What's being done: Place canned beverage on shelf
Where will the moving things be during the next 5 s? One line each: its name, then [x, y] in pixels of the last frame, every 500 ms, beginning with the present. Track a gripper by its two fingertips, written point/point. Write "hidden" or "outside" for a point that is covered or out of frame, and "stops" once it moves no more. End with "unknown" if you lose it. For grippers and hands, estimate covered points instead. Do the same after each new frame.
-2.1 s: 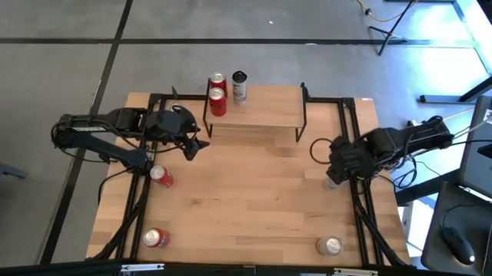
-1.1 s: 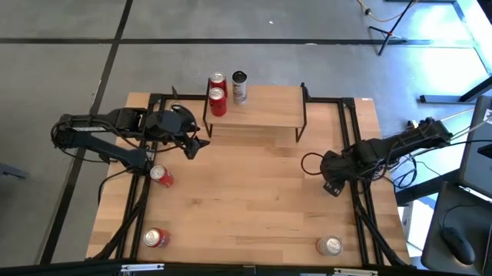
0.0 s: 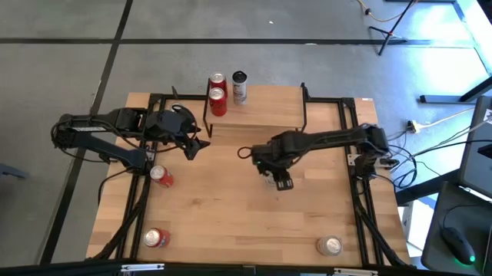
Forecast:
slim silver can with black top: [270, 175] [273, 173] [274, 173] [274, 173] [273, 173] [268, 173] [254, 153] [241, 104] [236, 103] stops
robot's left gripper: [201, 131]/[209, 143] [203, 131]/[210, 143] [204, 132]/[211, 145] [204, 133]/[211, 146] [204, 133]/[211, 146] [205, 134]/[211, 147] [205, 139]/[209, 155] [198, 124]/[199, 141] [194, 117]/[196, 134] stops
robot's right gripper: [277, 178]/[275, 167] [281, 182]/[277, 163] [284, 170]/[286, 156] [286, 180]/[287, 166] [277, 183]/[277, 169] [263, 181]/[264, 169] [245, 154]/[247, 143] [234, 103]/[239, 94] [229, 104]/[234, 96] [227, 104]/[236, 91] [251, 113]/[257, 101]

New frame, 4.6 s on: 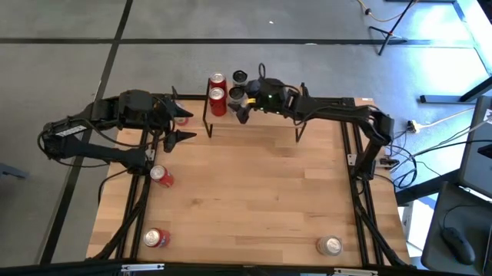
robot's left gripper: [193, 117]/[196, 134] [194, 117]/[197, 133] [225, 147]/[225, 163] [240, 187]/[243, 204] [240, 195]/[243, 211] stops
robot's right gripper: [228, 102]/[238, 87] [262, 128]/[266, 116] [304, 193]/[306, 177] [334, 232]/[333, 213] [342, 254]/[344, 236] [333, 253]/[337, 235] [327, 250]/[331, 233] [331, 252]/[334, 235] [327, 251]/[331, 234] [327, 251]/[329, 233] [327, 249]/[329, 227]

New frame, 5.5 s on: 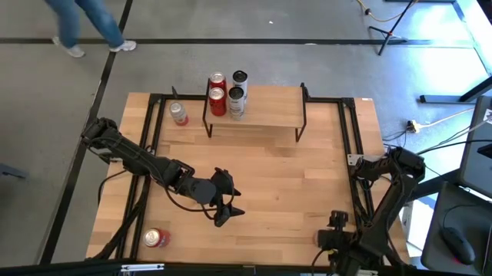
silver can with red band: [325, 238] [318, 230] hidden [270, 182] [269, 182] [269, 182] [270, 182] [271, 182] [271, 182] [270, 182] [271, 177]
robot's left gripper: [241, 195]/[244, 211] [240, 196]/[243, 212] [219, 186]/[217, 204] [203, 174]/[199, 192] [204, 173]/[200, 191] [204, 173]/[200, 191] [204, 173]/[200, 191] [204, 172]/[200, 190] [205, 169]/[203, 187] [207, 160]/[207, 178] [207, 159]/[207, 177]
robot's right gripper: [327, 248]/[329, 228] [320, 237]/[318, 222] [293, 207]/[289, 193] [272, 183]/[269, 170] [274, 187]/[269, 172] [273, 186]/[268, 171] [274, 190]/[269, 172] [278, 188]/[278, 168] [280, 189]/[287, 175] [270, 193]/[278, 179] [272, 185]/[282, 171]

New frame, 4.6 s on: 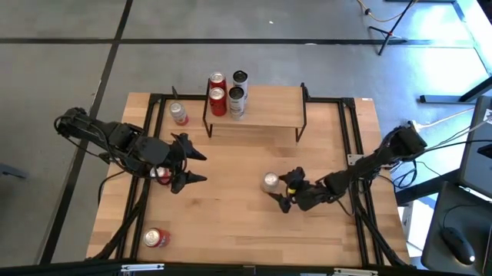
silver can with red band: [270, 182] [271, 176] [271, 175] [271, 173] [270, 172] [269, 171] [266, 147] [264, 104] [258, 97] stops
robot's left gripper: [207, 160]/[207, 178] [207, 159]/[207, 177] [207, 158]/[207, 176] [207, 158]/[207, 176] [208, 155]/[208, 174] [208, 156]/[208, 174] [207, 155]/[208, 173] [207, 147]/[209, 166] [206, 142]/[210, 161] stops
robot's right gripper: [268, 193]/[277, 178] [272, 186]/[281, 172] [271, 182]/[281, 169] [270, 179]/[281, 166] [263, 181]/[273, 167] [256, 174]/[265, 163] [254, 155]/[260, 144] [255, 99]/[262, 90] [247, 98]/[254, 89] [247, 99]/[254, 88] [249, 94]/[258, 81]

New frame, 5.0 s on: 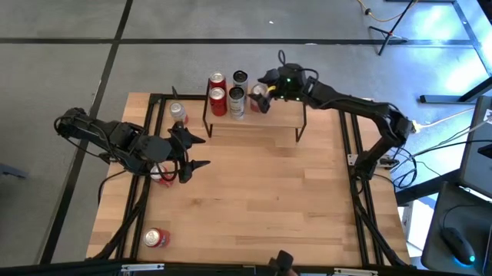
silver can with pink band: [178, 114] [178, 114] [178, 114] [178, 114] hidden hidden [179, 114] [179, 114] hidden hidden [201, 119]
robot's left gripper: [206, 142]/[210, 161] [208, 153]/[210, 171] [213, 149]/[217, 167] [212, 135]/[222, 147] [193, 115]/[208, 120] [171, 108]/[187, 109] [166, 108]/[181, 107] [170, 110]/[185, 109] [173, 117]/[186, 117] [182, 118]/[190, 120] [190, 122]/[195, 123]
robot's right gripper: [249, 94]/[258, 81] [269, 109]/[275, 96] [264, 134]/[267, 119] [260, 133]/[263, 118] [284, 121]/[288, 103] [281, 124]/[285, 107] [278, 126]/[282, 110] stops

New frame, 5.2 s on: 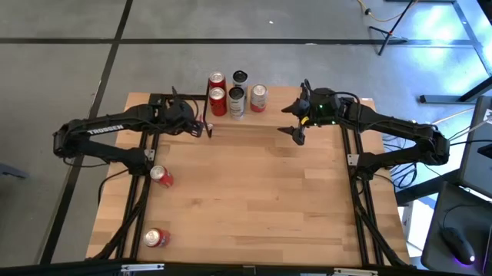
silver can with pink band: [204, 120] [207, 120] [206, 120] [206, 120] [205, 120] [204, 118] [197, 114] [186, 113] [180, 113] [174, 113] [171, 113]
robot's left gripper: [189, 120]/[194, 122] [176, 119]/[187, 119] [183, 118]/[191, 117] [193, 117]/[198, 116] [201, 113]/[202, 113] [204, 114]/[205, 113] [190, 108]/[191, 107] [183, 114]/[189, 112] [176, 111]/[185, 111] [178, 113]/[189, 112] [168, 108]/[180, 108]
robot's right gripper: [278, 128]/[282, 112] [280, 130]/[283, 114] [279, 130]/[283, 114] [279, 130]/[283, 114] [279, 130]/[284, 115] [279, 130]/[283, 114] [279, 130]/[283, 114] [279, 133]/[282, 117] [279, 133]/[282, 118] [279, 136]/[282, 120] [281, 137]/[283, 122]

